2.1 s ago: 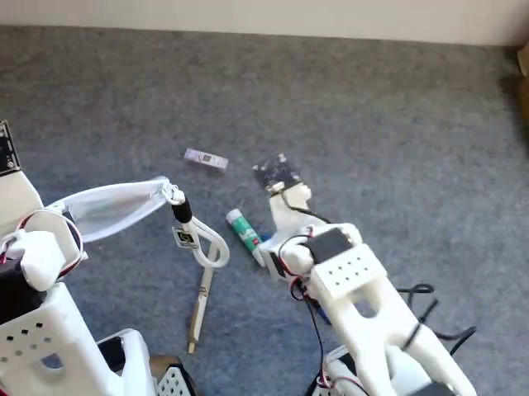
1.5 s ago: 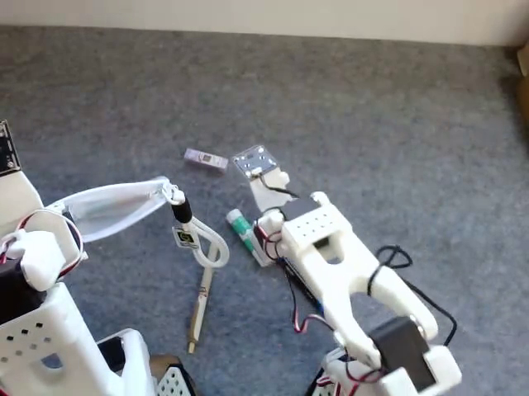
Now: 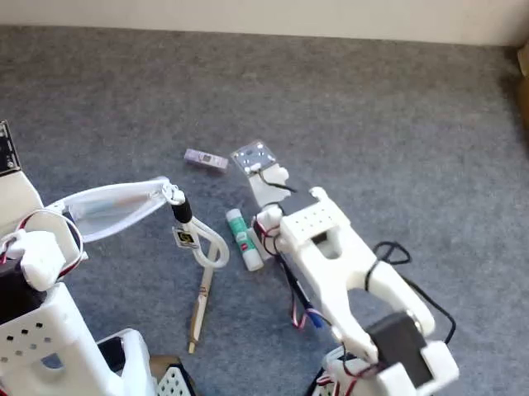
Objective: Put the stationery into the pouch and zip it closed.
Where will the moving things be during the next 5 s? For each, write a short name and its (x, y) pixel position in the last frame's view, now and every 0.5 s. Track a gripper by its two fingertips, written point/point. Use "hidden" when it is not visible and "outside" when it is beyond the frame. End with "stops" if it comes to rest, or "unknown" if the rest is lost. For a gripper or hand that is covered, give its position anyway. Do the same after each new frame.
blue pen: (293, 279) (283, 251) (265, 233) (228, 231) (192, 202) (160, 186) (124, 188) (97, 190) (106, 194) (114, 199) (116, 205)
right gripper: (269, 252)/(279, 247) (259, 216)/(269, 210) (235, 205)/(251, 195) (194, 206)/(212, 194) (160, 176)/(181, 159) (129, 161)/(149, 140) (90, 166)/(110, 144) (62, 172)/(80, 150) (71, 176)/(90, 153) (80, 170)/(100, 140) (93, 160)/(116, 128)

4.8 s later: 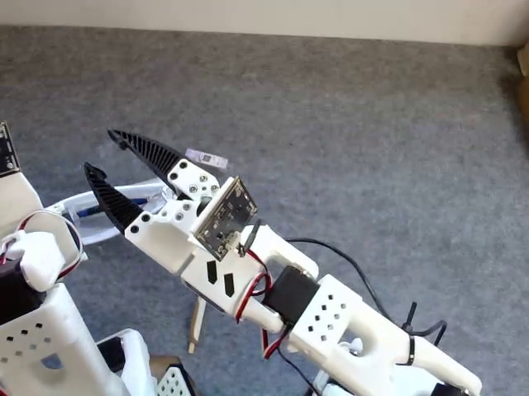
right gripper: (86, 163)/(108, 131) (104, 155)/(127, 124) (122, 146)/(146, 117) (167, 99)/(197, 79) (177, 96)/(211, 85) (183, 116)/(217, 104) (187, 137)/(219, 123) (191, 158)/(222, 141) (194, 166)/(220, 146) (197, 170)/(220, 149) (201, 171)/(221, 149)

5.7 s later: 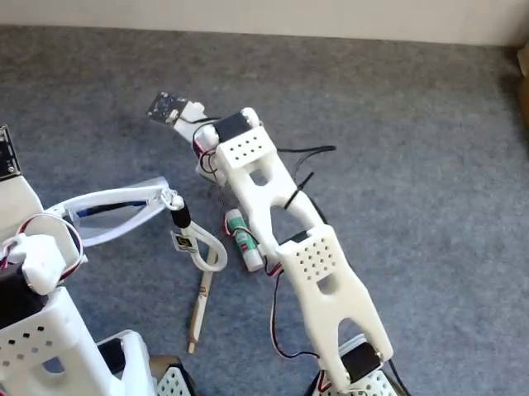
right gripper: (207, 172)/(222, 148) (208, 171)/(221, 151) (209, 171)/(219, 153) (208, 170)/(216, 154) (204, 168)/(212, 152) (199, 167)/(207, 151) (194, 180)/(203, 163) (189, 193)/(198, 174) (177, 213)/(185, 194) (155, 243)/(162, 222) (132, 234)/(141, 212)

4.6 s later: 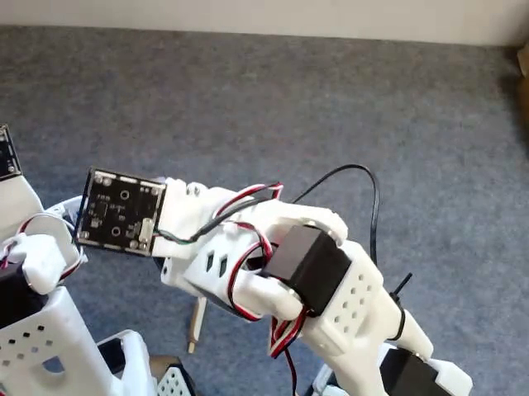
purple eraser: hidden hidden hidden (100, 192) (91, 194) (89, 183) (93, 175) (97, 203) (98, 210) stops
right gripper: (151, 248)/(157, 227) (127, 231)/(136, 208) (104, 213)/(116, 190) (86, 203)/(100, 180) (76, 203)/(90, 182) (73, 190)/(88, 170) (73, 181)/(96, 155) (86, 169)/(123, 130) (103, 145)/(145, 105) (152, 120)/(199, 85) (227, 132)/(275, 109)

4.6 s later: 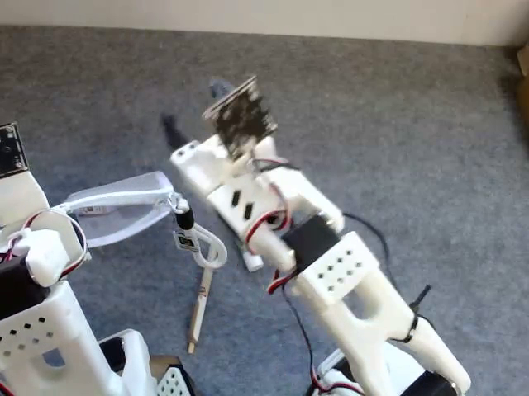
right gripper: (164, 116)/(212, 81) (243, 136)/(291, 116) (285, 168)/(331, 156) (276, 201)/(317, 187) (256, 221)/(291, 205) (235, 234)/(266, 215) (224, 237)/(252, 218) (227, 236)/(249, 223) (229, 237)/(246, 227) (230, 232)/(246, 223) (229, 231)/(246, 222)

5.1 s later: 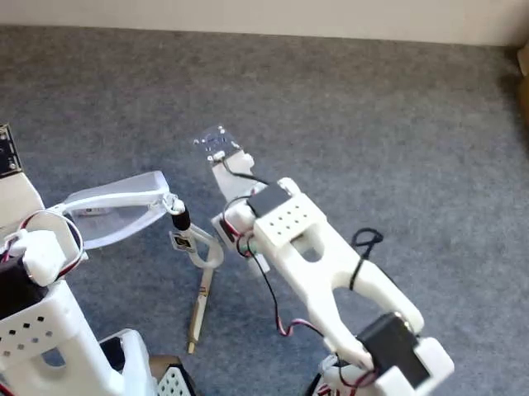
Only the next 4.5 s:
green and white glue stick: (247, 246) (251, 244) (251, 231) (249, 220) (248, 208) (219, 206) (181, 211) (141, 227) (102, 224) (86, 210)
right gripper: (229, 231)/(246, 222) (231, 228)/(249, 218) (227, 221)/(249, 208) (226, 208)/(249, 194) (225, 195)/(249, 180) (194, 194)/(220, 176) (155, 205)/(184, 180) (114, 225)/(139, 194) (73, 226)/(94, 196) (58, 213)/(77, 185)

